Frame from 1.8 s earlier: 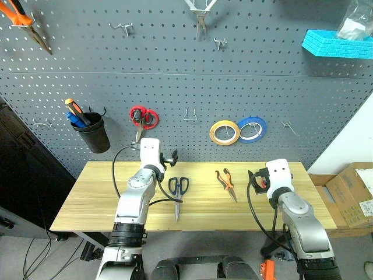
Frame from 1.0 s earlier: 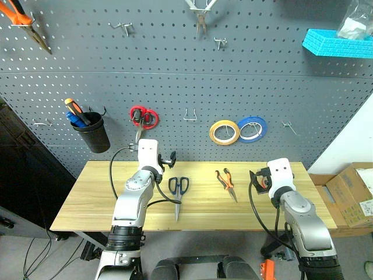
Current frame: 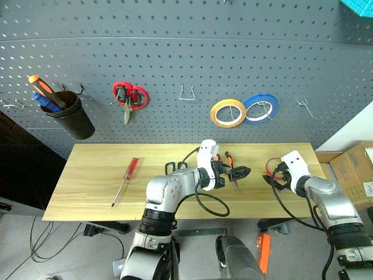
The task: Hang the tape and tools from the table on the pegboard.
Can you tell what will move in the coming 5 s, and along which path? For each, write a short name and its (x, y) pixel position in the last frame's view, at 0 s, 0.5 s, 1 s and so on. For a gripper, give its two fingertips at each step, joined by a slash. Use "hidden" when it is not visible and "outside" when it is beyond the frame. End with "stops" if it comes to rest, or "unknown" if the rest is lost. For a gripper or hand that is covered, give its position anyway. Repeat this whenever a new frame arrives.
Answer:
red tape roll: (276, 169) (277, 162) (284, 163) (291, 165) (314, 138) (323, 111) (304, 113) (297, 111) (290, 108) (300, 111) (304, 109)
orange and black pliers: (227, 168) (228, 162) (230, 161) (231, 161) (228, 162) (227, 164) (226, 165) (224, 164) (222, 163) (227, 163) (228, 161)
left gripper: (231, 160)/(251, 170) (241, 169)/(259, 178) (243, 168)/(260, 177) (244, 167)/(261, 176) (251, 143)/(267, 149) (257, 123)/(271, 127) (253, 124)/(269, 128) (221, 147)/(238, 152) (188, 170)/(207, 176) (184, 173)/(203, 178) (186, 170)/(205, 175)
right gripper: (262, 176)/(282, 166) (263, 171)/(281, 160) (273, 172)/(284, 164) (282, 173)/(287, 169) (297, 145)/(301, 143) (302, 117)/(307, 115) (285, 120)/(301, 116) (255, 144)/(272, 139) (225, 167)/(242, 163) (220, 172)/(237, 167) (225, 172)/(235, 168)

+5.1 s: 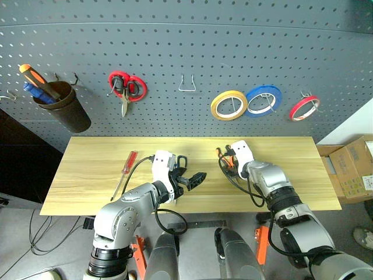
red tape roll: (305, 108) (306, 108) (308, 108) (309, 112) (308, 122) (308, 127) (307, 128) (308, 129) (309, 129) (305, 123) (300, 112)
orange and black pliers: (228, 161) (230, 161) (232, 160) (221, 135) (205, 76) (199, 64) (202, 84) (210, 93) (211, 95) (204, 92) (194, 83)
blue-handled scissors: (177, 175) (177, 175) (177, 175) (177, 176) (180, 179) (183, 181) (184, 181) (185, 181) (185, 181) (182, 180) (176, 176)
red-handled screwdriver: (125, 173) (125, 173) (125, 173) (125, 175) (131, 176) (135, 176) (137, 175) (138, 175) (139, 174) hidden (127, 175)
left gripper: (186, 169)/(206, 174) (190, 162)/(209, 166) (193, 155)/(212, 159) (177, 122)/(196, 122) (154, 104)/(174, 101) (150, 100)/(171, 97) (150, 101)/(170, 98) (152, 103)/(174, 100) (155, 112)/(179, 111) (160, 145)/(186, 145) (153, 181)/(174, 181)
right gripper: (227, 171)/(234, 169) (229, 170)/(236, 167) (231, 168)/(237, 165) (217, 142)/(224, 139) (199, 86)/(206, 84) (192, 74)/(199, 71) (196, 93)/(203, 91) (195, 107)/(218, 101) (204, 122)/(228, 110) (203, 151)/(219, 129) (199, 173)/(208, 147)

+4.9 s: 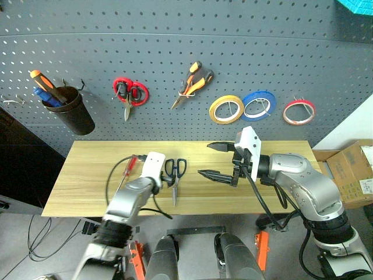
red tape roll: (299, 112) (303, 111) (308, 111) (309, 110) (308, 109) (308, 110) (309, 111) (309, 119) (306, 128) (302, 131) (302, 131)
orange and black pliers: (194, 84) (196, 81) (199, 79) (199, 78) (198, 78) (198, 79) (199, 80) (203, 87) (207, 96) (206, 100) (206, 100)
blue-handled scissors: (175, 177) (177, 175) (179, 174) (180, 173) (180, 172) (176, 165) (164, 147) (151, 134) (140, 122) (137, 114) (145, 120)
red-handled screwdriver: (126, 176) (127, 173) (128, 171) (128, 171) (127, 171) (126, 171) hidden hidden (136, 177) stops
left gripper: (153, 181)/(174, 181) (157, 181)/(178, 180) (160, 180)/(181, 179) (168, 178)/(185, 177) (172, 179)/(180, 179) (169, 172)/(173, 172) (156, 155)/(161, 155) (143, 144)/(147, 144) (134, 134)/(138, 135) (133, 127)/(137, 127) (141, 133)/(146, 134)
right gripper: (198, 171)/(207, 145) (204, 178)/(211, 152) (211, 185)/(216, 159) (214, 186)/(218, 160) (214, 184)/(219, 159) (212, 175)/(220, 151) (206, 155)/(221, 133) (202, 137)/(220, 117) (200, 127)/(219, 107) (200, 125)/(219, 105) (202, 122)/(222, 104)

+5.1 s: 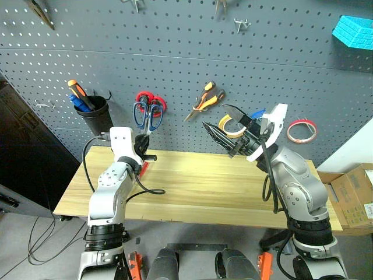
red tape roll: (302, 131) (301, 131) (299, 129) (306, 120) (314, 111) (316, 107) (317, 107) (315, 113) (310, 126) (307, 135) (306, 136)
orange and black pliers: (206, 100) (204, 101) (203, 100) (203, 89) (202, 77) (200, 72) (201, 71) (203, 77) (209, 91) (212, 101) (212, 102)
blue-handled scissors: (147, 121) (148, 118) (146, 114) (140, 106) (135, 97) (128, 92) (127, 92) (131, 96) (145, 105) (155, 112) (155, 113)
red-handled screwdriver: (137, 179) (136, 179) (135, 178) (134, 175) (134, 171) (135, 171) (136, 172) (124, 147) (93, 90) (71, 55) (79, 50)
left gripper: (143, 135)/(147, 135) (135, 148)/(151, 148) (124, 162)/(149, 162) (128, 160)/(147, 161) (132, 159)/(146, 161) (137, 159)/(143, 161) (139, 160)/(144, 161) (127, 134)/(133, 135) (91, 79)/(99, 79) (66, 44)/(74, 43) (76, 40)/(83, 39)
right gripper: (203, 122)/(222, 104) (203, 144)/(222, 124) (199, 167)/(216, 146) (200, 172)/(215, 151) (202, 177)/(215, 156) (203, 178)/(216, 157) (198, 167)/(211, 146) (195, 145)/(211, 124) (190, 119)/(206, 101) (188, 108)/(206, 91) (192, 107)/(211, 91)

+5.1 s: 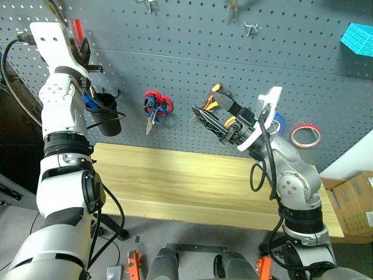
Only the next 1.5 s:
red-handled screwdriver: (82, 50) (93, 79) (97, 89) (99, 92)
left gripper: (79, 40)/(86, 38) (89, 72)/(96, 71) (84, 74)/(107, 72) (88, 75)/(118, 73)
right gripper: (192, 107)/(212, 92) (219, 105)/(239, 94) (212, 104)/(233, 91) (216, 110)/(238, 97)

